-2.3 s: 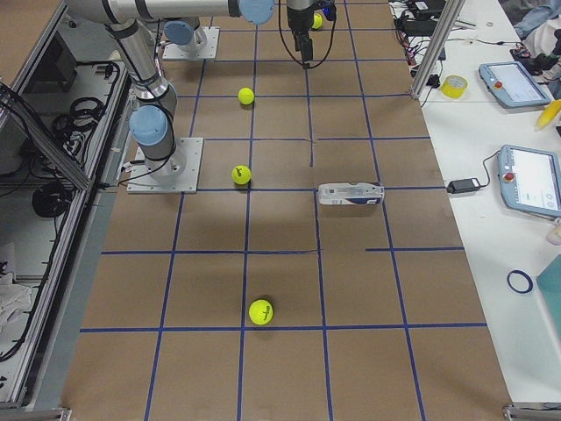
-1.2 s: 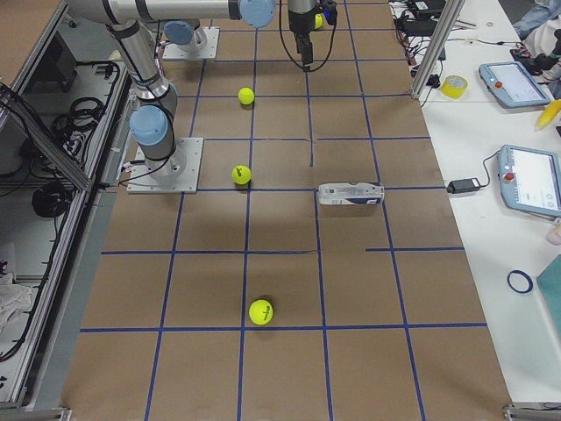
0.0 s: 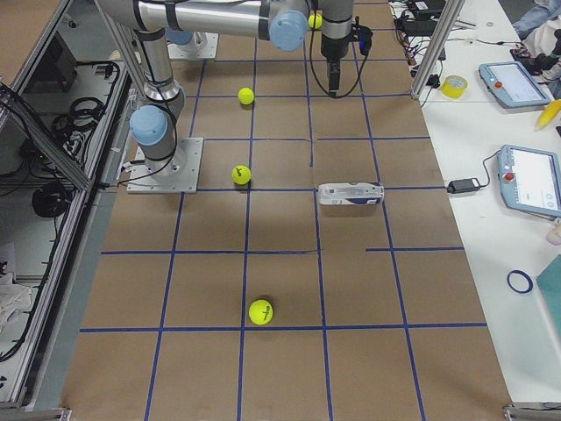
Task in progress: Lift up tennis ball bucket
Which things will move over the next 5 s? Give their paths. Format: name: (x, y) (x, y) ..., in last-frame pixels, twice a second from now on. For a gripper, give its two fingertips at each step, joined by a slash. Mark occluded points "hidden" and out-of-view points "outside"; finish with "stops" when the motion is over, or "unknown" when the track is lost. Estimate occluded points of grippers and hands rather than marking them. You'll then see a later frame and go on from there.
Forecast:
white tennis ball can: (351, 194) (351, 194) (351, 194) (351, 194) (351, 194) (351, 194) (351, 191) (351, 185) (349, 157) (346, 129) (332, 103)
robot's right gripper: (331, 78)/(332, 96) (370, 138)/(370, 159) (379, 179)/(382, 201) (379, 177)/(382, 199) (378, 179)/(382, 200) (375, 183)/(379, 204) (373, 186)/(376, 205) (375, 176)/(379, 193) (371, 133)/(378, 148) (351, 95)/(363, 107) (330, 77)/(345, 85)

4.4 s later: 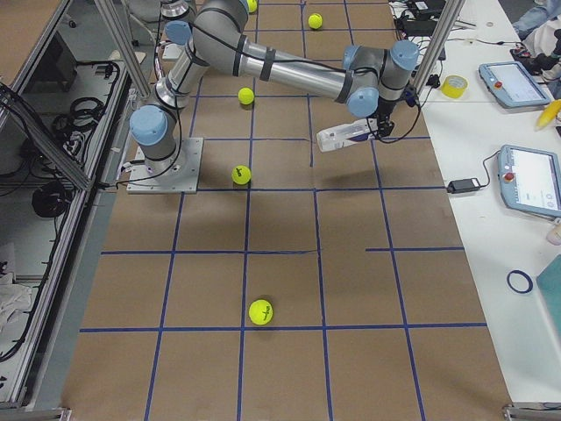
white tennis ball can: (348, 134) (335, 108) (322, 83) (318, 74) (316, 76) (313, 77) stops
robot's right gripper: (356, 100)/(367, 112) (333, 80)/(347, 89) (316, 64)/(333, 66) (303, 62)/(318, 60) (301, 66)/(316, 63) (300, 66)/(316, 64) (298, 65)/(314, 63) (298, 62)/(316, 59) (307, 46)/(327, 45) (311, 32)/(334, 37) (319, 44)/(335, 57)

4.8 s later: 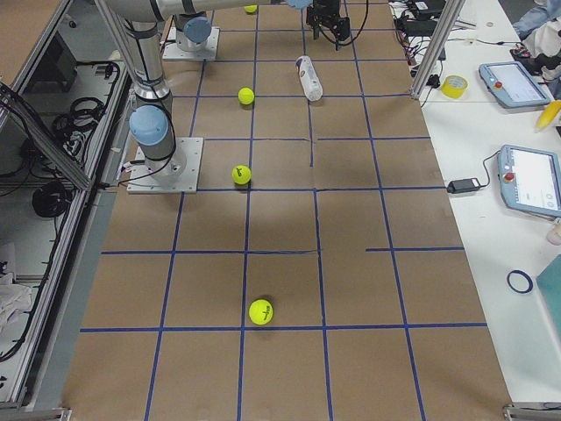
white tennis ball can: (309, 78) (309, 78) (309, 78) (309, 78) (309, 78) (309, 78) (309, 78) (312, 77) (317, 74) (321, 66) (326, 56)
robot's left gripper: outside (300, 6)/(302, 4) (297, 30)/(299, 27) (298, 46)/(299, 42) (299, 56)/(300, 53) (300, 60)/(301, 56) (301, 64)/(301, 60) (301, 66)/(302, 64) (310, 58)/(311, 57) (327, 44)/(328, 43) (338, 33)/(339, 33)
robot's right gripper: (318, 41)/(337, 51) (320, 45)/(328, 61) (315, 48)/(315, 65) (311, 51)/(312, 68) stops

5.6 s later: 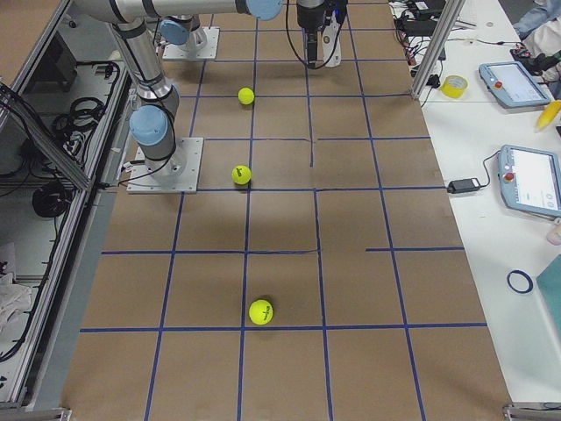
robot's left gripper: (326, 25)/(326, 26) (322, 24)/(322, 24) (325, 30)/(325, 30) (328, 35)/(328, 35) (328, 38)/(327, 39) (330, 37)/(324, 40) (334, 26)/(321, 32) outside/(322, 12) outside outside outside

